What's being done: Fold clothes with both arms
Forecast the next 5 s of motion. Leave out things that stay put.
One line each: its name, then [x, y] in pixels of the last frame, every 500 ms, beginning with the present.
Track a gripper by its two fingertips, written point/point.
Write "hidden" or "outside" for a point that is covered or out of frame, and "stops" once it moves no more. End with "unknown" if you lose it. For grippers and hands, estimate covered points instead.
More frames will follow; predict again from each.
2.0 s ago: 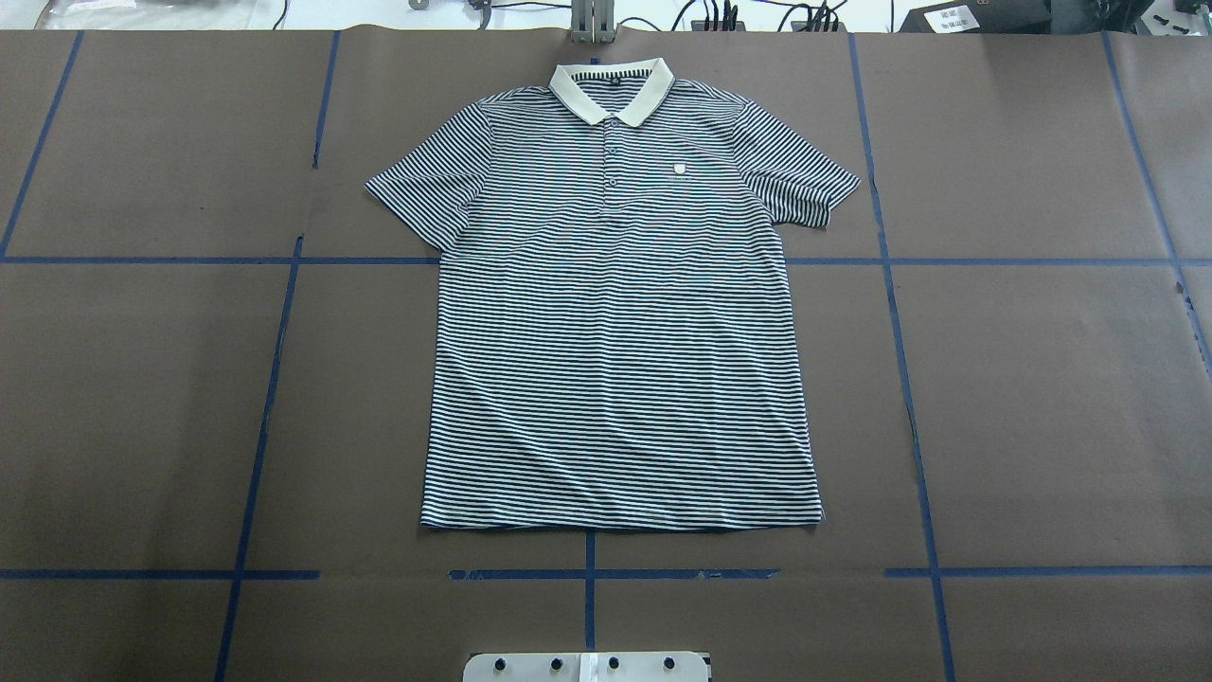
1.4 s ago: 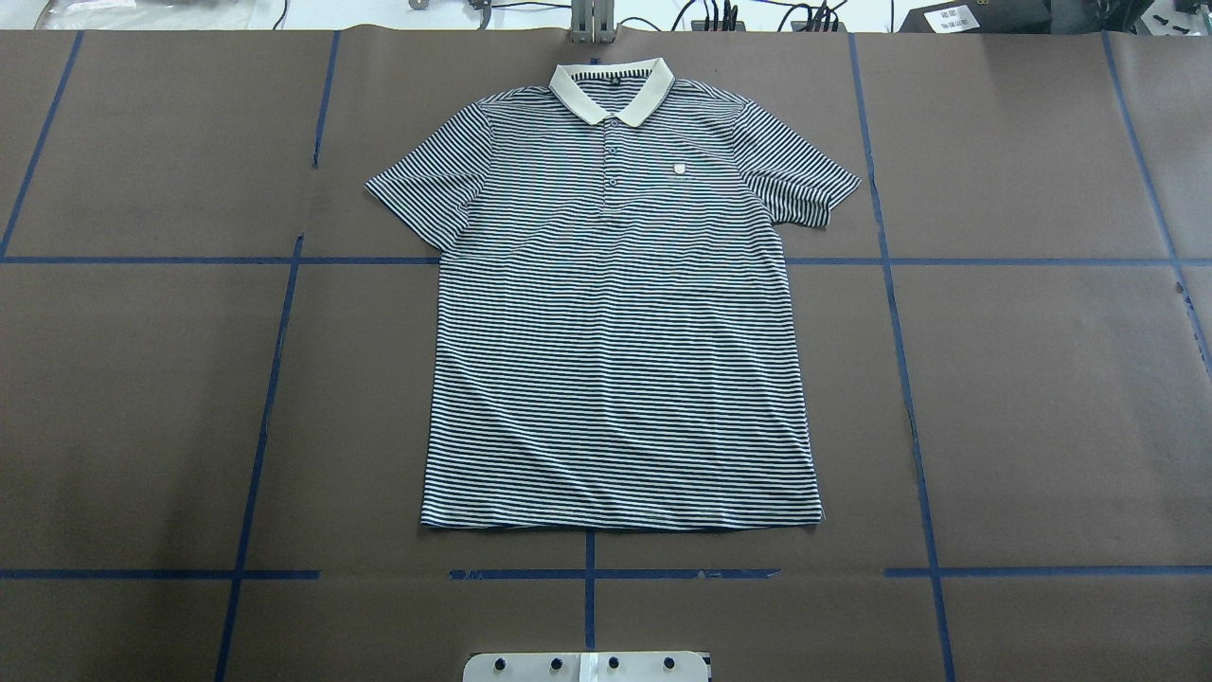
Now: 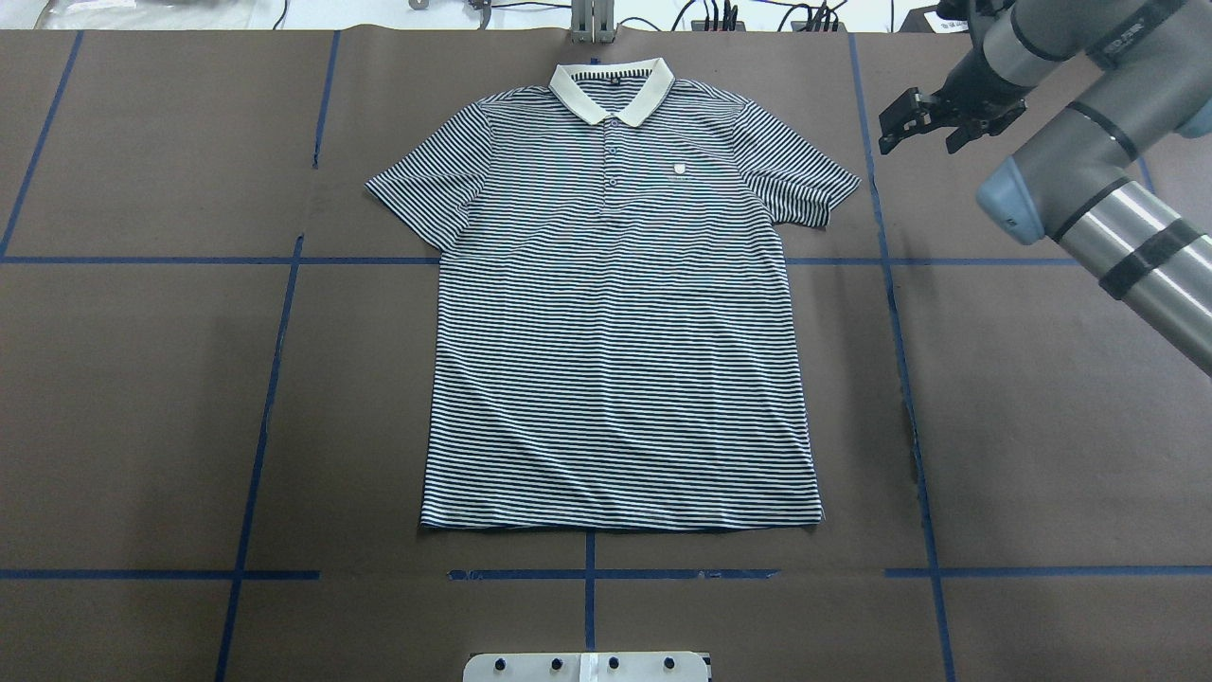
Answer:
robot's left gripper: outside outside outside outside outside outside outside outside outside [39, 60]/[108, 67] [240, 127]/[311, 123]
robot's right gripper: [886, 149]/[947, 148] [839, 167]/[899, 160] [826, 183]/[884, 176] [820, 186]/[873, 179] [835, 187]/[852, 185] [831, 177]/[833, 176] [784, 153]/[786, 153] [705, 130]/[707, 130] [678, 126]/[703, 122] [668, 128]/[732, 123] [751, 147]/[823, 142]

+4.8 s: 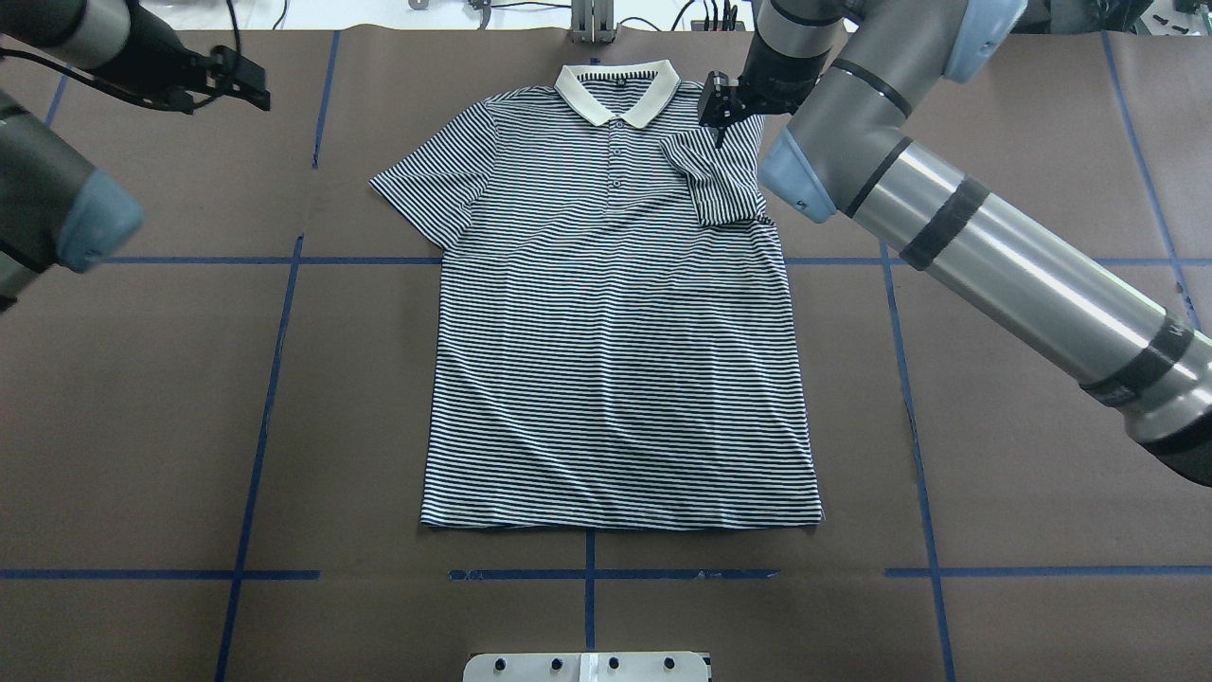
robot's left gripper: [191, 104]/[262, 102] [298, 151]/[364, 143] [342, 173]/[404, 166] [354, 184]/[414, 178] [362, 184]/[410, 179] [395, 177]/[397, 177] [456, 144]/[457, 144] [530, 155]/[531, 155] [554, 160]/[555, 160] [558, 156]/[561, 155] [555, 151]/[605, 142]
robot's right gripper: [718, 143]/[789, 141] [814, 150]/[885, 139] [832, 154]/[903, 146] [834, 152]/[905, 144] [831, 151]/[902, 145] [833, 155]/[904, 148] [835, 158]/[905, 152] [840, 163]/[910, 157] [842, 166]/[911, 159] stops

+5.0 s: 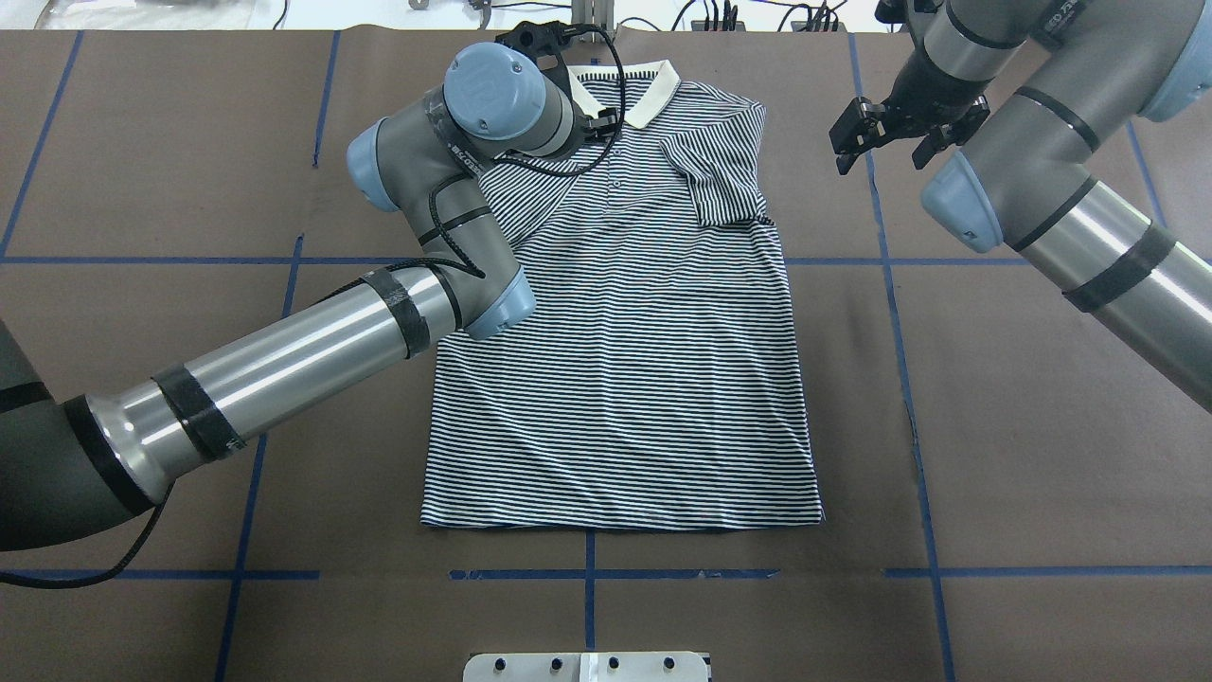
robot's left gripper: [556, 151]/[605, 142] [485, 203]/[550, 193] [406, 239]/[476, 232] [400, 243]/[472, 236] [402, 244]/[474, 237] [402, 245]/[474, 238] [403, 245]/[474, 238] [402, 248]/[474, 241] [425, 371]/[497, 350] [420, 497]/[490, 466] [407, 522]/[474, 492]
robot's right gripper: [840, 171]/[909, 167] [823, 244]/[892, 248] [791, 386]/[862, 395] [771, 470]/[843, 477] [773, 489]/[843, 495] [775, 502]/[834, 506] [790, 512]/[815, 514] [804, 512]/[806, 512] [801, 496]/[803, 496] [801, 482]/[803, 482] [803, 475]/[804, 475]

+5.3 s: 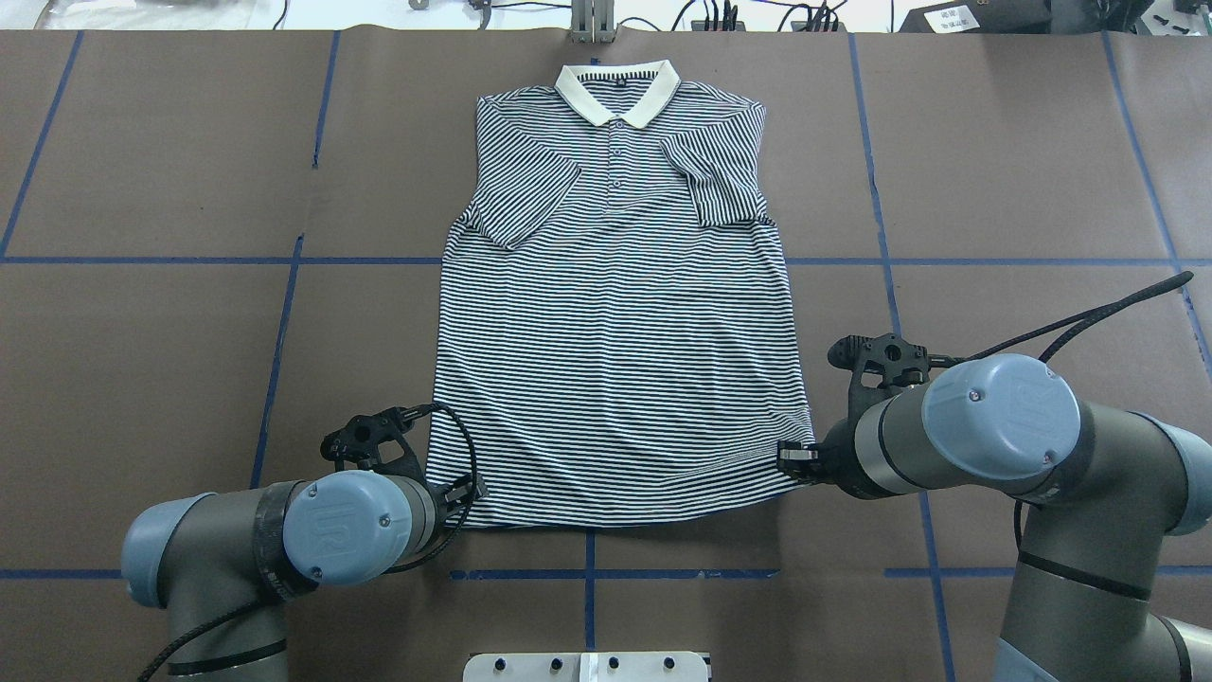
striped polo shirt: [619, 313] [619, 312] [619, 311] [616, 319] [598, 374] [588, 417] [582, 413] [583, 366] [583, 318] [581, 310] [581, 305]
robot's left gripper: [402, 524]/[466, 495] [413, 520]/[455, 501] [440, 507]/[441, 506] [421, 504]/[423, 503] [405, 597]/[407, 596] outside [379, 592]/[381, 592] [377, 427]/[378, 427] [376, 298]/[378, 298] [376, 241]/[377, 241] [376, 237]/[377, 237]
robot's right gripper: [802, 474]/[804, 474] [803, 473]/[805, 473] [805, 472]/[807, 472] [817, 475]/[818, 475] [823, 529]/[825, 529] [811, 610]/[813, 610] [787, 469]/[789, 469] [769, 309]/[771, 309] [740, 223]/[741, 223] [732, 196]/[733, 196] [733, 187]/[735, 187]

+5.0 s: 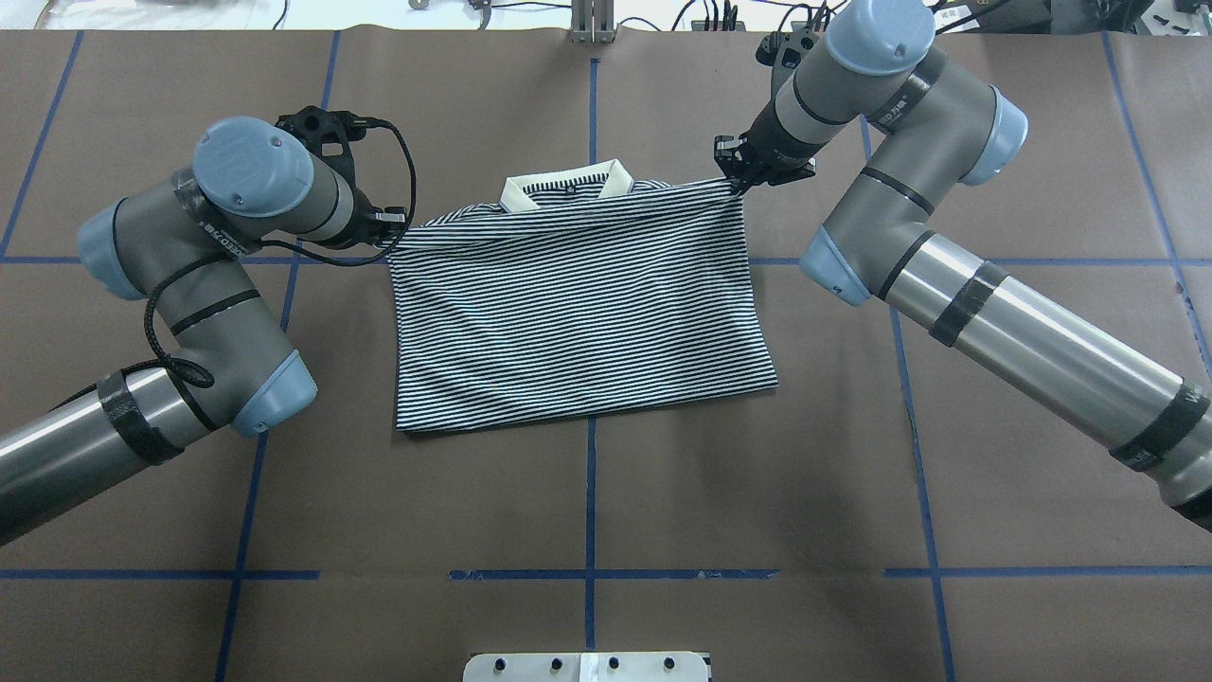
striped polo shirt: [581, 305] [581, 303] [581, 303] [581, 305] [581, 305] [581, 305] [581, 305] [580, 305] [579, 305] [580, 305] [639, 367]
robot's left gripper: [376, 237]/[377, 237] [387, 229]/[389, 229] [395, 224]/[398, 224] [376, 221]/[424, 217] [361, 211]/[430, 205] [363, 204]/[434, 197] [368, 202]/[439, 193] stops
robot's right gripper: [734, 187]/[735, 187] [727, 181]/[729, 181] [721, 178]/[726, 179] [704, 172]/[747, 179] [710, 233]/[774, 247] [718, 329]/[786, 338] [717, 356]/[784, 362] [726, 363]/[785, 368] [752, 365]/[758, 365] [763, 366]/[764, 366] [809, 453]/[810, 453]

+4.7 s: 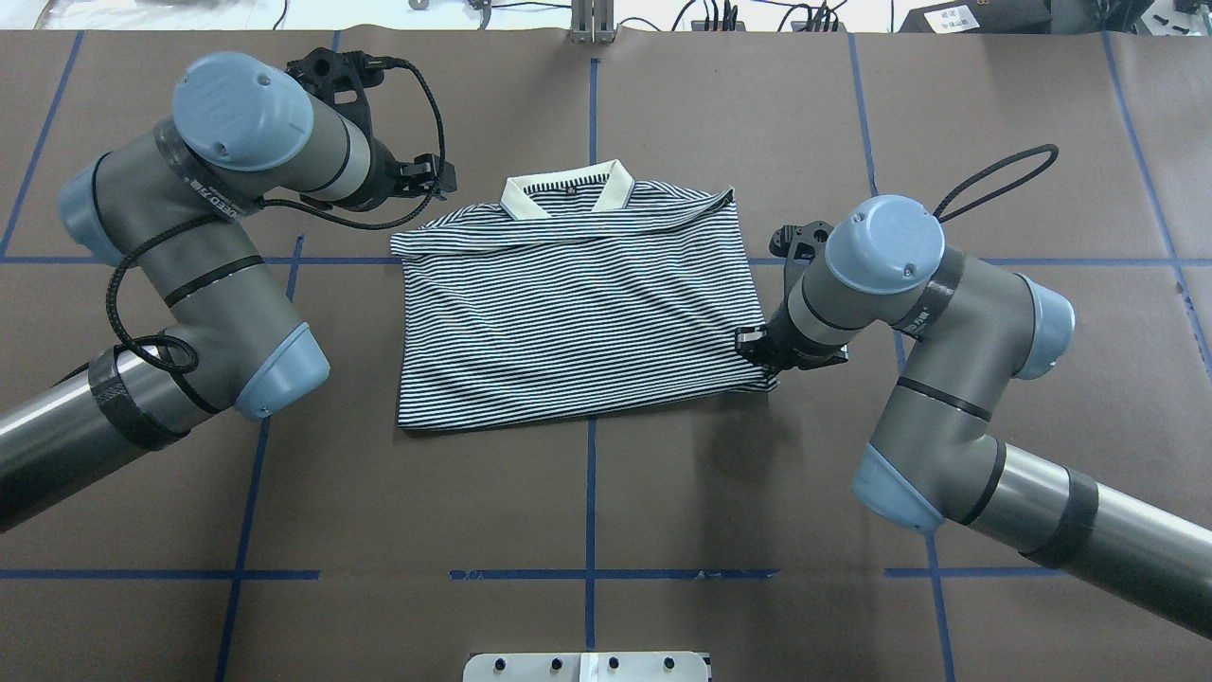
striped polo shirt: [581, 305] [679, 410] [702, 441] [713, 460] [724, 480] [728, 485] [729, 485] [729, 485] [720, 476] [657, 423] [600, 375]
robot's left gripper: [370, 201]/[442, 192] [375, 198]/[448, 189] [383, 202]/[456, 190] [433, 312]/[503, 292] [486, 484]/[550, 448] [490, 520]/[554, 483] [497, 517]/[547, 488] [518, 506]/[520, 505] [498, 455]/[500, 454] [464, 315]/[466, 314] [475, 194]/[477, 193]
robot's right gripper: [777, 386]/[778, 387] [847, 529]/[848, 529] [883, 676]/[893, 677] [810, 563]/[872, 579] [786, 414]/[865, 439] [776, 388]/[854, 414] stops

